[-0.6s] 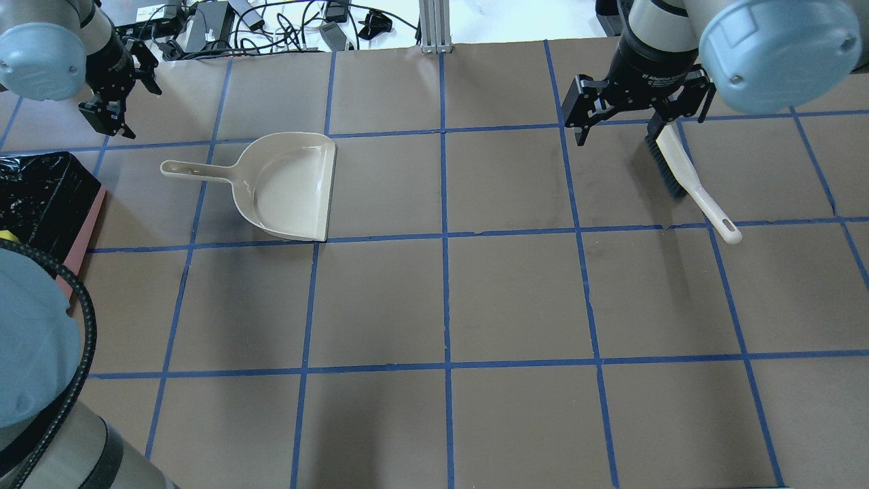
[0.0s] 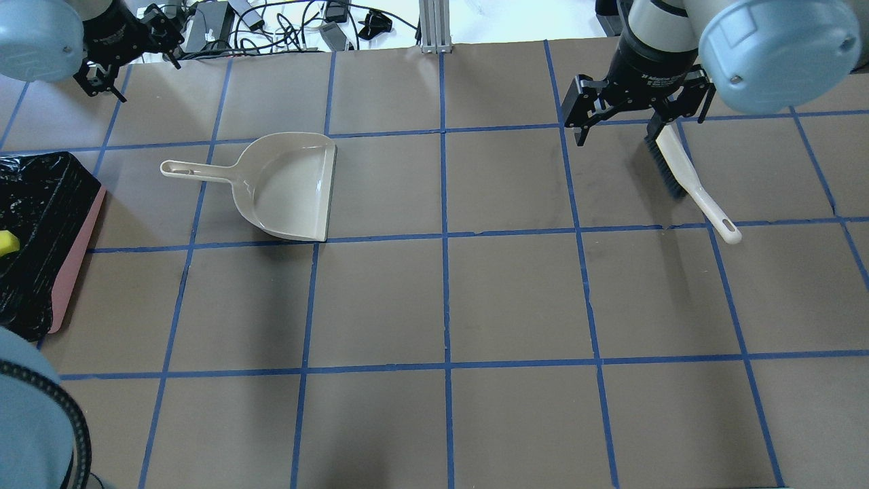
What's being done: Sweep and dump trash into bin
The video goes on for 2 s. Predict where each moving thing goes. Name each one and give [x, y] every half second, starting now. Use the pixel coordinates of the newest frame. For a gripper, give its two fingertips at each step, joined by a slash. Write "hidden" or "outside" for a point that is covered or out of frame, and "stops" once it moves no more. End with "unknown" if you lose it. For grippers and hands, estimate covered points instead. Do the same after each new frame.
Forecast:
robot's left gripper: [126, 98]/[175, 68] [154, 76]/[216, 60] [212, 90]/[278, 88] [228, 125]/[296, 127] [245, 155]/[311, 154]

